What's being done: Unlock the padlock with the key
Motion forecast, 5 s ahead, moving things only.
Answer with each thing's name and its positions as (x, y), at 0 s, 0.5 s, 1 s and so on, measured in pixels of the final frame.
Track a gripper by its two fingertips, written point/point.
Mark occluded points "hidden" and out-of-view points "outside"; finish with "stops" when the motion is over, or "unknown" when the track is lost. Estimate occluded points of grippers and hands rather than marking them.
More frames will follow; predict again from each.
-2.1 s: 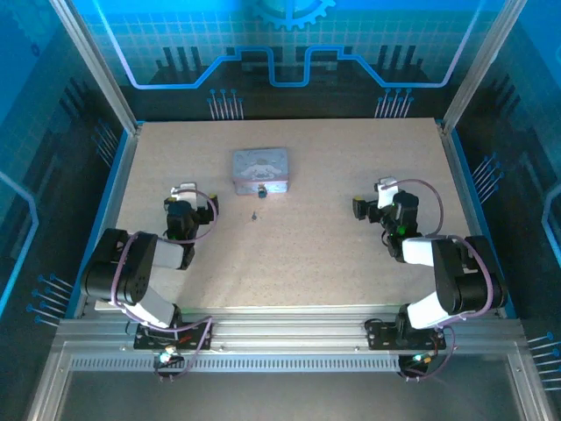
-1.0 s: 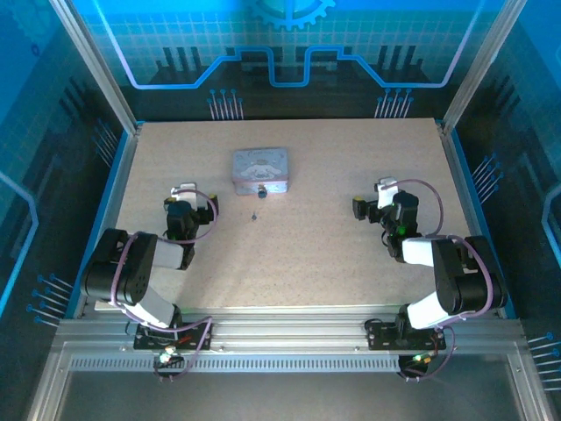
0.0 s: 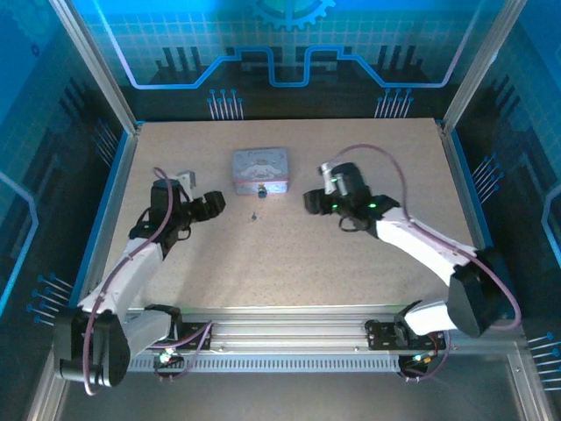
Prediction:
small metal keys on a ring: (254, 216) hidden hidden hidden hidden hidden hidden hidden hidden (258, 232) hidden
robot's left gripper: (199, 203)/(220, 197) (209, 230)/(228, 222) (206, 225)/(226, 219) (208, 226)/(227, 220) (207, 226)/(227, 220) (207, 226)/(227, 220) (211, 231)/(230, 224) (224, 234)/(235, 226) (233, 233)/(239, 227) (228, 227)/(235, 221) (223, 229)/(231, 223)
robot's right gripper: (309, 197)/(328, 192) (261, 223)/(270, 222) (253, 220)/(260, 219) (253, 222)/(260, 221) (251, 219)/(258, 218) (255, 219)/(255, 219) (259, 224)/(260, 224) (259, 226)/(259, 226) (260, 226)/(260, 226) (254, 220)/(262, 217) (256, 229)/(263, 225)

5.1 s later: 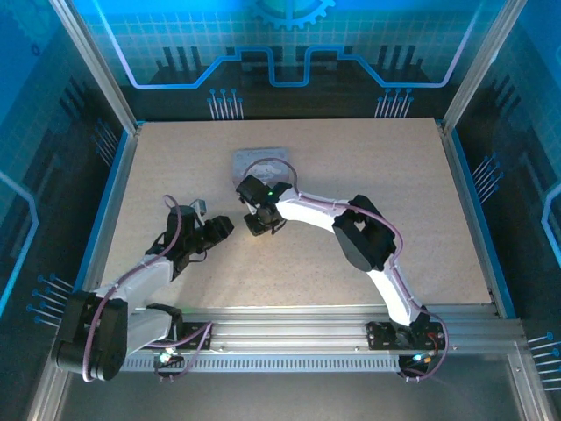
robot's left gripper: (223, 230)/(231, 224) (221, 229)/(230, 223) (219, 229)/(229, 223) (218, 229)/(229, 223) (215, 226)/(225, 219) (221, 223)/(229, 215) (224, 218)/(232, 215) (238, 218)/(245, 225) (251, 220)/(258, 229) (264, 220)/(269, 228) (266, 216)/(270, 223)
robot's right gripper: (256, 229)/(263, 225) (256, 228)/(261, 225) (258, 227)/(258, 227) (259, 229)/(259, 229) (259, 228)/(259, 228) (254, 221)/(254, 221) (248, 219)/(248, 219) (255, 209)/(255, 209) (266, 208)/(266, 208) stops

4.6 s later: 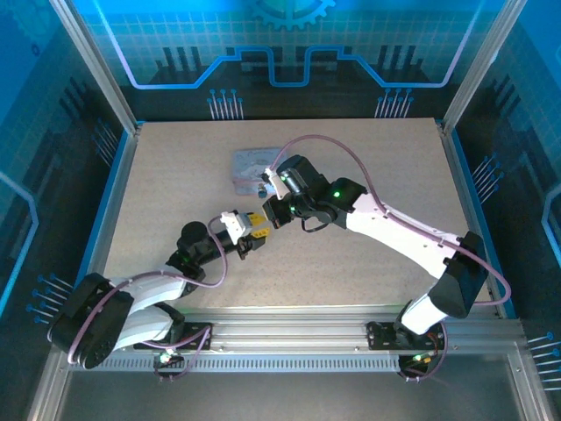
small metal keys on a ring: (266, 217) (266, 217) (266, 217) (269, 218) (280, 221) (279, 231) (280, 232) (281, 231) (280, 231) (280, 228) (277, 221)
robot's left gripper: (265, 219)/(270, 228) (266, 216)/(269, 223) (267, 214)/(270, 219) (269, 215)/(269, 215) (279, 212)/(279, 212) (276, 232)/(276, 232) (280, 238)/(280, 238) (280, 235)/(280, 235) (280, 235)/(280, 236) (274, 225)/(276, 236) (243, 203)/(251, 202)
robot's right gripper: (267, 210)/(267, 210) (267, 210)/(267, 210) (266, 210)/(266, 210) (267, 210)/(276, 205) (301, 221)/(310, 210) (295, 241)/(299, 224) (283, 238)/(284, 232) (286, 241)/(287, 233) (284, 237)/(285, 231) (285, 229)/(285, 229) (280, 220)/(280, 220)

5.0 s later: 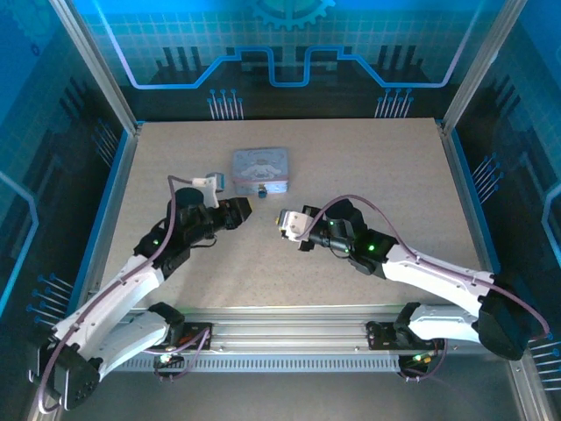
small metal keys on a ring: (277, 221) (269, 218) (262, 215) (262, 215) (261, 214) (257, 212) (263, 209) (268, 208) (269, 206) (270, 204) (273, 199)
robot's left gripper: (244, 203)/(251, 202) (257, 212)/(259, 206) (258, 212)/(260, 204) (261, 211)/(262, 208) (259, 209)/(259, 209) (254, 191)/(254, 191) (268, 195)/(268, 195) (273, 199)/(273, 200) (272, 197)/(272, 197) (264, 191)/(267, 199) (269, 197)/(270, 201)
robot's right gripper: (279, 220)/(279, 220) (270, 216)/(270, 216) (264, 215)/(264, 215) (263, 214)/(263, 214) (261, 222)/(263, 215) (287, 211)/(294, 195) (274, 216)/(278, 209) (270, 211)/(272, 205) (267, 209)/(267, 209) (272, 206)/(272, 206) (275, 199)/(275, 199)

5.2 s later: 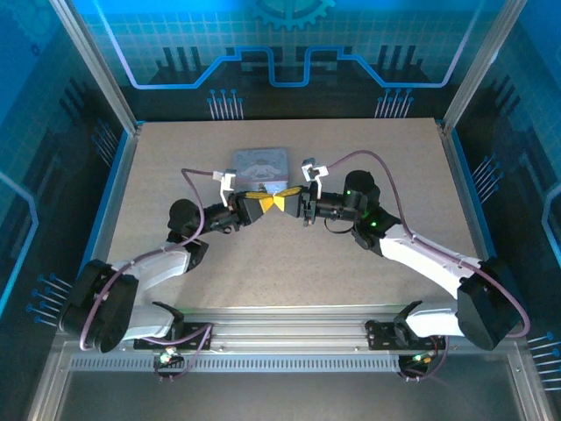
small metal keys on a ring: (274, 197) (276, 201) (276, 210) (275, 211) (275, 212) (272, 211) (271, 211) (271, 211) (272, 212) (267, 214) (245, 222)
robot's left gripper: (272, 198)/(272, 200) (272, 200)/(272, 200) (271, 206)/(271, 206) (272, 208)/(272, 208) (271, 205)/(271, 209) (267, 205)/(270, 212) (271, 206)/(272, 210) (271, 207)/(272, 209) (271, 208)/(271, 209) (267, 207)/(267, 207) (238, 222)/(238, 222)
robot's right gripper: (276, 198)/(276, 198) (280, 198)/(284, 193) (280, 198)/(283, 193) (275, 200)/(277, 196) (275, 200)/(275, 200) (272, 202)/(272, 202) (271, 203)/(271, 203) (271, 201)/(271, 201) (273, 200)/(273, 200) (271, 201)/(277, 194) (262, 208)/(279, 205)

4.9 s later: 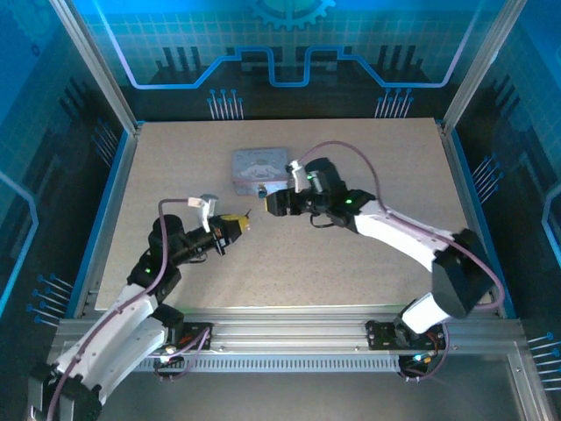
small metal keys on a ring: (248, 219) (231, 234) (231, 235) (231, 233) (232, 235) (234, 236) (237, 239) (239, 242) (239, 242) (241, 241) (250, 240)
light blue tin box: (260, 171) (260, 171) (260, 171) (260, 170) (260, 168) (260, 168) (270, 180) (280, 192) (279, 191) (278, 189) (272, 188)
robot's left gripper: (245, 219)/(245, 219) (228, 234)/(228, 234) (229, 235)/(229, 235) (228, 234)/(228, 234) (229, 235)/(229, 235) (230, 235)/(230, 235) (231, 238)/(231, 238) (236, 242)/(236, 242) (236, 242)/(236, 242) (236, 241)/(236, 241) (243, 244)/(243, 244)
robot's right gripper: (267, 202)/(283, 198) (257, 212)/(271, 209) (253, 194)/(268, 192) (255, 193)/(269, 192) (257, 189)/(267, 189) (261, 190)/(264, 189) (278, 205)/(280, 204) (279, 216)/(287, 215) (278, 216)/(290, 215) (280, 213)/(283, 213) (270, 212)/(274, 212)

